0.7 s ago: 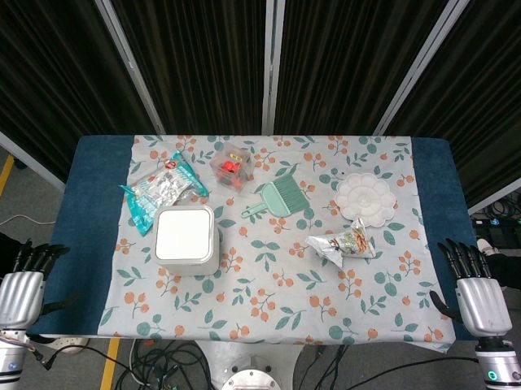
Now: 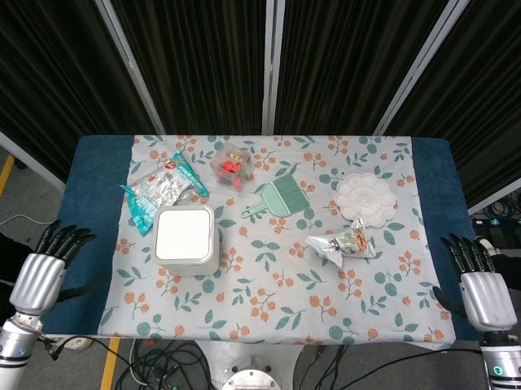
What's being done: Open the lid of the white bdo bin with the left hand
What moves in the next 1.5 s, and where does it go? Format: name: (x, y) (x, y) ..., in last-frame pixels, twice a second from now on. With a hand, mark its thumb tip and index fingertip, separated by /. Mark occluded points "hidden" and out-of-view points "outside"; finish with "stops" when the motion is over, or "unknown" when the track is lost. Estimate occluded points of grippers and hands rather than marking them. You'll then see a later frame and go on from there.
left hand: (99, 282)/(96, 236) (160, 283)/(180, 242) (162, 283)/(182, 243) (86, 267)/(74, 212)

